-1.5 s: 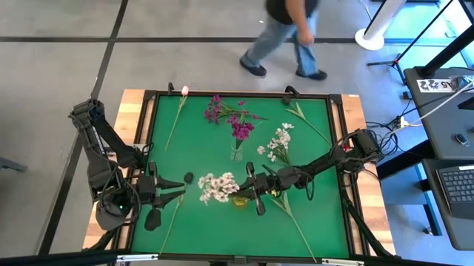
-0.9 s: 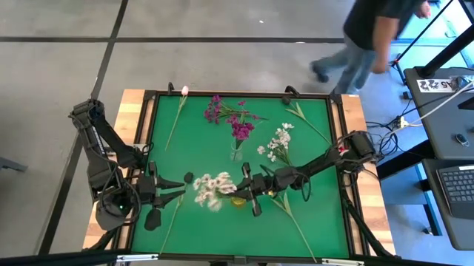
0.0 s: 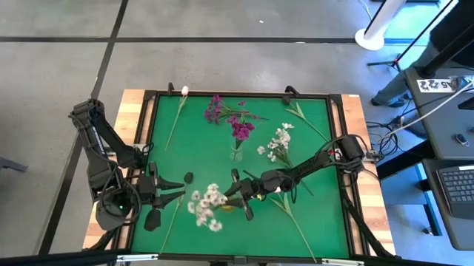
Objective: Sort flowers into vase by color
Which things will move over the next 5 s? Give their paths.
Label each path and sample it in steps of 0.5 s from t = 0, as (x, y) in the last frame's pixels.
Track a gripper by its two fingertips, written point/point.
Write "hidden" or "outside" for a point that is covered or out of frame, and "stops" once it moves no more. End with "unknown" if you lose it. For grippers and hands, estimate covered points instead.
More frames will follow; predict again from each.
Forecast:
white blossom sprig: (281, 150) (281, 150) (281, 150) (281, 150) (281, 150) (280, 150) (276, 153) (274, 152) (282, 157) (291, 173) (272, 194)
robot's left gripper: (184, 186)/(185, 192) (184, 186)/(185, 191) (184, 178)/(185, 183) (184, 148)/(186, 152) (181, 142)/(184, 145) (183, 144)/(186, 147) (185, 146)/(188, 149) (185, 146)/(187, 149) (185, 150)/(188, 153) (195, 176)/(195, 181) (183, 181)/(181, 188)
robot's right gripper: (219, 205)/(218, 200) (231, 206)/(228, 194) (263, 182)/(265, 174) (291, 173)/(294, 166) (291, 173)/(295, 167) (288, 172)/(292, 167) (290, 172)/(291, 170) (288, 169)/(288, 168) (293, 176)/(293, 176) (283, 189)/(283, 189) (260, 202)/(260, 202)

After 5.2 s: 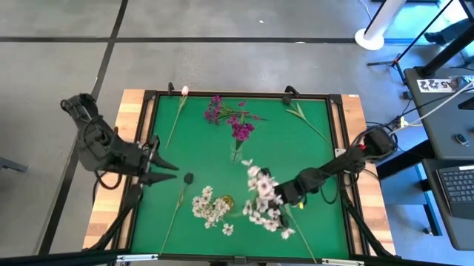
white blossom sprig: (264, 201) (251, 190) (244, 183) (237, 185) (229, 189) (225, 190) (220, 192) (219, 192) (216, 191) (213, 190) (210, 188)
robot's right gripper: (248, 207)/(248, 207) (232, 199)/(232, 199) (236, 193)/(236, 193) (227, 198)/(227, 198) (222, 201)/(222, 201) (224, 203)/(224, 203) (225, 200)/(225, 199) (224, 198)/(224, 197) (221, 200)/(221, 200) stops

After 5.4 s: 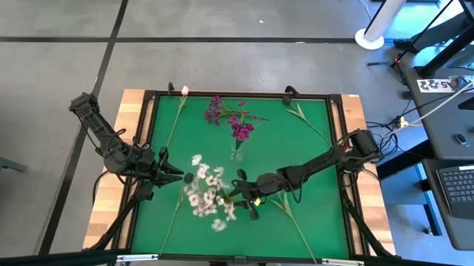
white blossom sprig: (207, 203) (222, 184) (223, 180) stops
white blossom sprig: (208, 187) (229, 174) (234, 171) stops
black tulip: (301, 116) (301, 116) (301, 116) (301, 116) (301, 116) (301, 116) (301, 116) (301, 116) (301, 117) (295, 119) (282, 106)
robot's left gripper: (183, 174)/(181, 178) (183, 174)/(181, 178) (183, 174)/(182, 178) (184, 166)/(184, 170) stops
robot's right gripper: (227, 204)/(225, 197) (238, 202)/(236, 192) (249, 195)/(247, 185) (289, 152)/(294, 145) (296, 132)/(302, 127) (302, 125)/(309, 121) (302, 122)/(309, 119) (304, 120)/(311, 118) (301, 126)/(308, 124) (301, 133)/(301, 133) (286, 117)/(286, 117)

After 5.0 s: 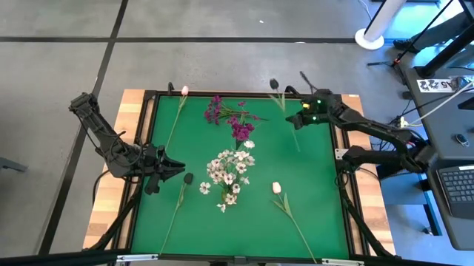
black tulip: (283, 106) (275, 100) (266, 127) (260, 120) (246, 124) (235, 131) (230, 135) (227, 136) stops
robot's right gripper: (286, 119)/(286, 119) (273, 121)/(273, 121) (257, 144)/(257, 144) (250, 132)/(250, 132) (239, 134)/(239, 134) (236, 141)/(236, 140) (237, 150)/(236, 140) (259, 155)/(258, 143) (282, 185)/(284, 174) (285, 208)/(289, 198) (284, 215)/(289, 204)

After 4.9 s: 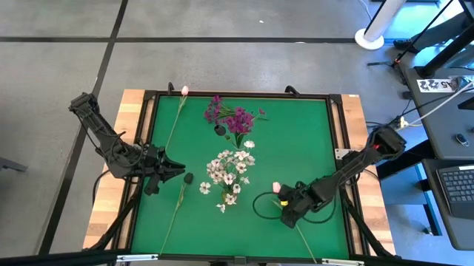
pink tulip: (289, 213) (290, 212) (283, 208) (269, 220) (255, 231) (238, 207) (230, 207) (224, 199) (228, 203) stops
robot's left gripper: (185, 168)/(184, 171) (185, 168)/(184, 171) (185, 168)/(184, 171) (185, 168)/(184, 171) (185, 168)/(184, 171) (185, 168)/(184, 171) (185, 168)/(184, 171) (185, 168)/(184, 171) (185, 168)/(184, 172) (183, 164)/(183, 167) (180, 145)/(181, 147)
robot's right gripper: (283, 214)/(289, 203) (287, 212)/(290, 205) (281, 208)/(281, 207) (263, 226)/(263, 225) (250, 224)/(249, 224) (235, 204)/(235, 203) (230, 203)/(230, 203) (226, 202)/(225, 200) (230, 214)/(227, 195) (245, 221)/(241, 199) (272, 185)/(275, 168)

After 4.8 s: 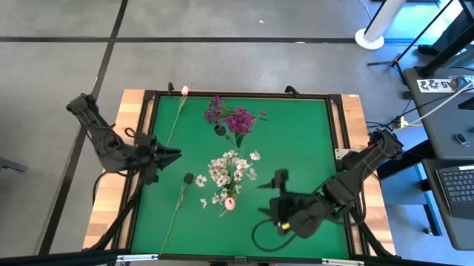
pink tulip: (179, 112) (179, 112) (179, 112) (179, 112) (179, 112) (179, 112) (179, 112) (181, 115) (186, 83) (197, 116) (171, 138)
robot's left gripper: (181, 152)/(181, 155) (174, 138)/(176, 140) (171, 131)/(174, 133) (171, 126)/(177, 129) (171, 115)/(179, 117) (175, 111)/(183, 114) (176, 115)/(182, 117) (184, 118)/(184, 118) (189, 99)/(189, 99) (204, 138)/(204, 138) (187, 161)/(187, 161)
robot's right gripper: (257, 207)/(257, 186) (279, 168)/(283, 155) (280, 159)/(285, 148) (274, 142)/(279, 133) (272, 120)/(277, 113) (269, 108)/(273, 102) (267, 111)/(271, 104) (267, 115)/(269, 109) stops

